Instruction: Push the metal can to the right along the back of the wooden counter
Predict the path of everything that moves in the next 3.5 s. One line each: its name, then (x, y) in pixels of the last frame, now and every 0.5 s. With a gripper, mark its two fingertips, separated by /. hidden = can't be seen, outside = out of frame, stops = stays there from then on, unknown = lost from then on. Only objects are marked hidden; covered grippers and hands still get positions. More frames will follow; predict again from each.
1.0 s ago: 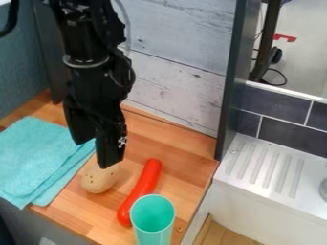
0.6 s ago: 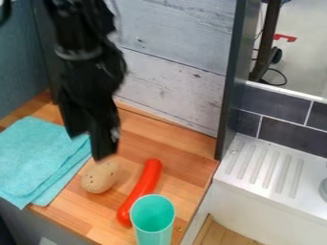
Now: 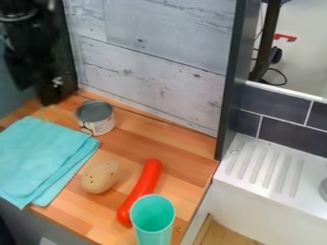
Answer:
metal can with white label: (96, 118) (96, 118) (96, 118) (106, 122) (116, 125) (126, 129) (134, 133) (142, 138)
black robot gripper: (24, 89)/(48, 105) (21, 84)/(43, 96) (24, 88)/(45, 101) (45, 99)/(65, 111) (67, 110)/(84, 120) (85, 118)/(102, 127) (89, 118)/(112, 127) (94, 117)/(123, 126)

